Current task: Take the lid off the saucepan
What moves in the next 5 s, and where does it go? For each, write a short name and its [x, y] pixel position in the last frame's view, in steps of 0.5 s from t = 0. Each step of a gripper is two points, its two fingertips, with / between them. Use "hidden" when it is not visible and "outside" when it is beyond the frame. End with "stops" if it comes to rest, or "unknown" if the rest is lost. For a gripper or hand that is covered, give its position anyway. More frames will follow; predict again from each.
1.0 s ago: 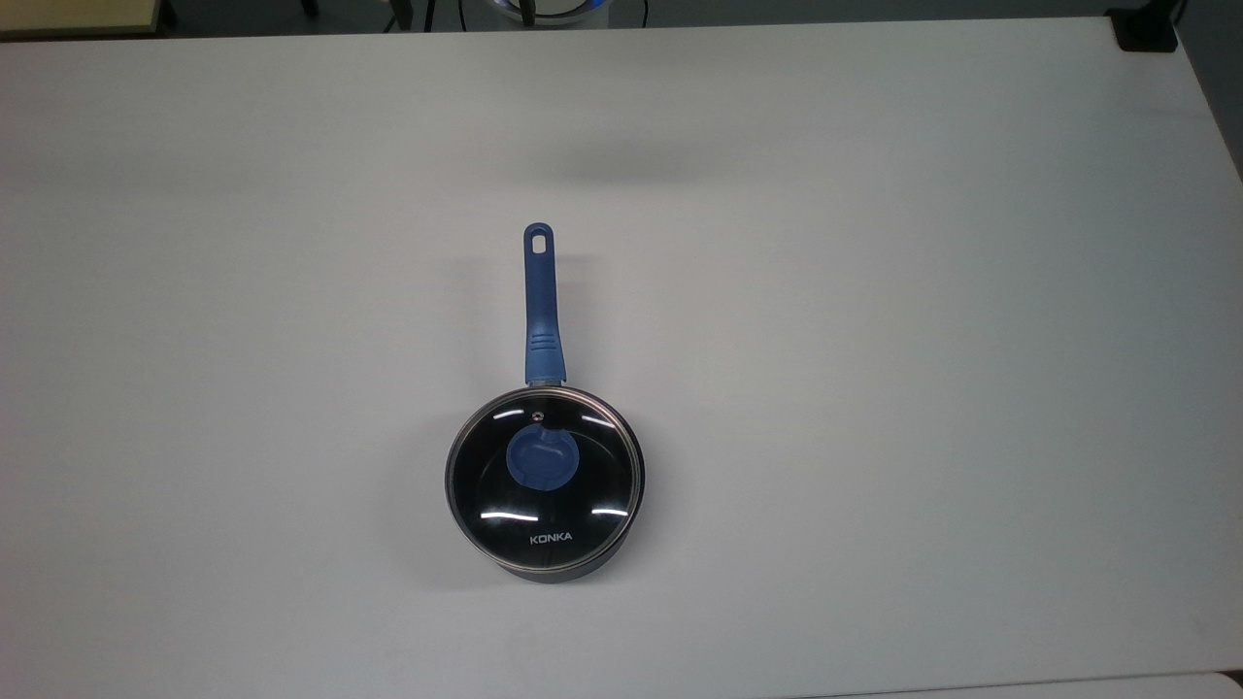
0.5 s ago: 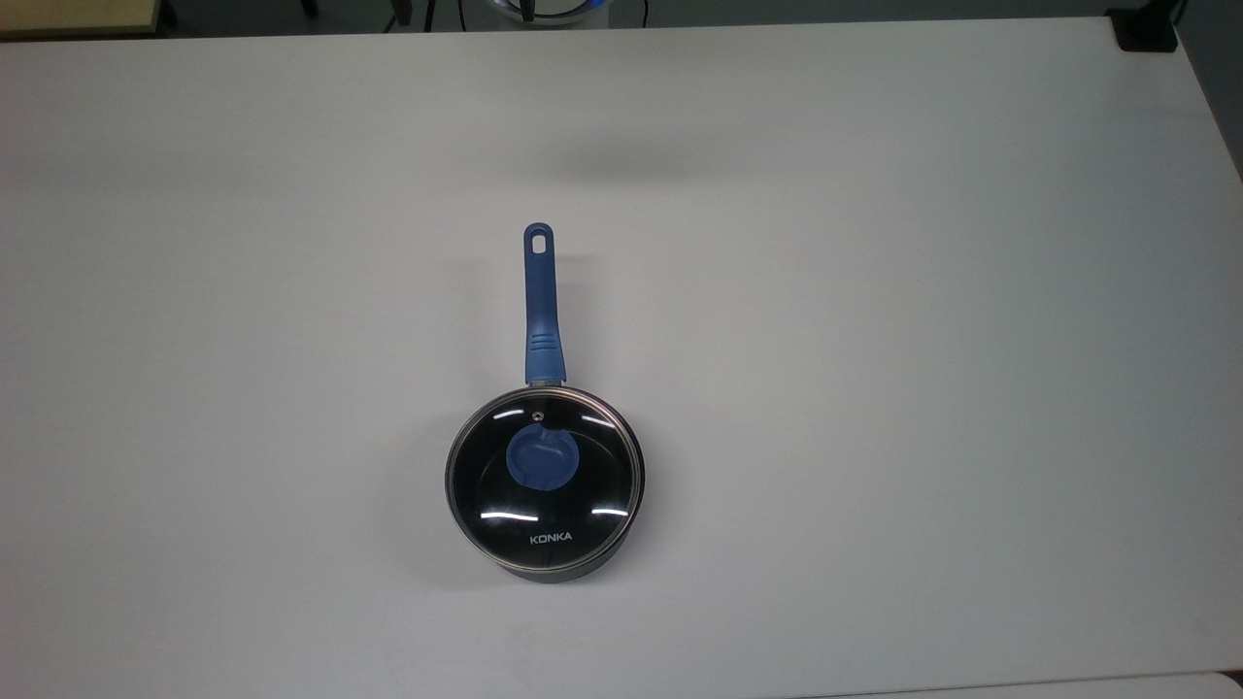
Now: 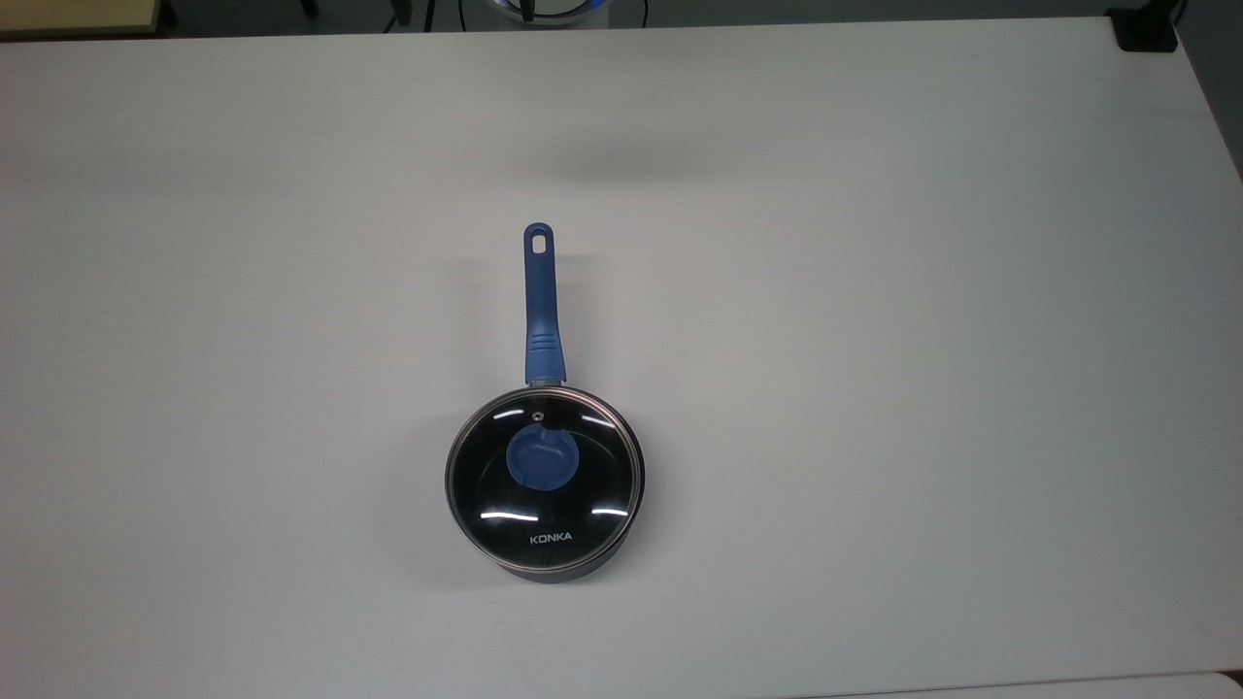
glass lid with blue knob: [544, 476] [544, 476] [544, 476] [544, 476] [544, 476] [544, 476] [544, 476] [544, 476] [542, 476] [525, 431] [456, 268]
robot gripper: [406, 25]/[528, 21] [408, 35]/[531, 31] [412, 72]/[535, 74] [442, 222]/[552, 248] [470, 336]/[564, 384] [494, 408]/[580, 466] [502, 435]/[586, 491] [513, 443]/[577, 482] [513, 443]/[577, 485] [493, 400]/[562, 440] [416, 257]/[497, 271]

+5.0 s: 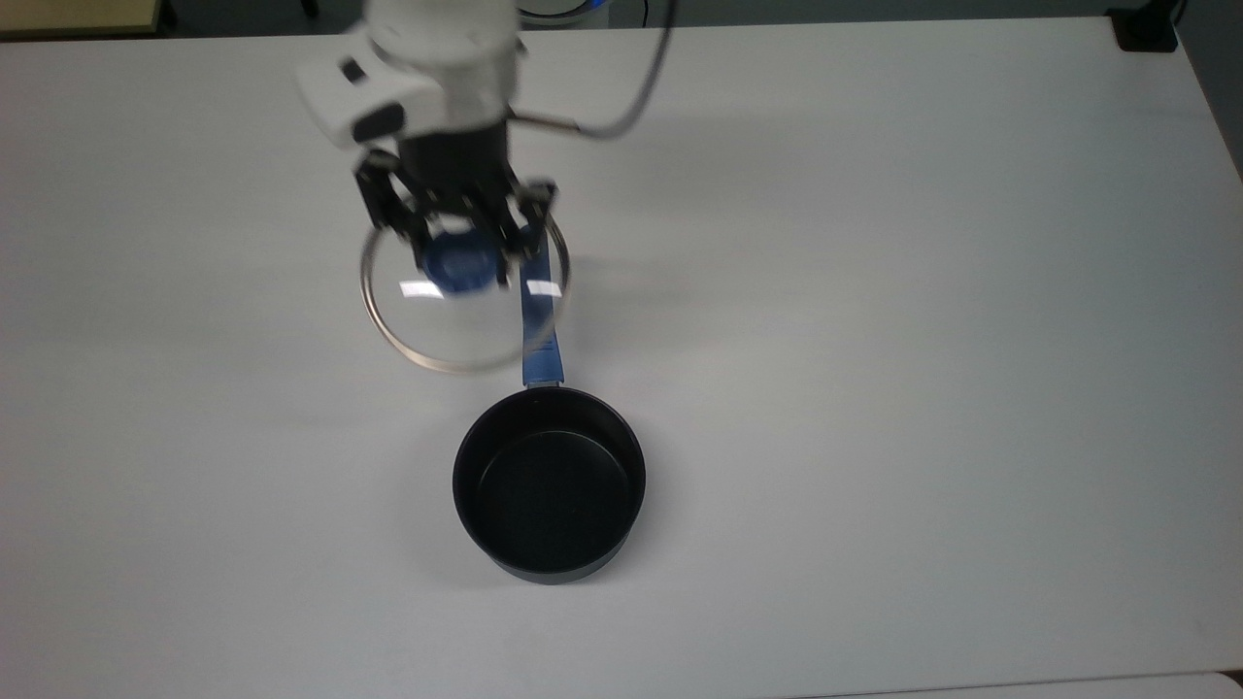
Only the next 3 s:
glass lid with blue knob: [464, 278] [356, 150] [350, 185] [374, 207] [409, 213] stops
robot gripper: [423, 266]/[505, 282] [318, 154]/[394, 146] [318, 187]/[384, 176] [344, 203]/[408, 193] [373, 203]/[441, 189] [363, 181]/[451, 165] outside

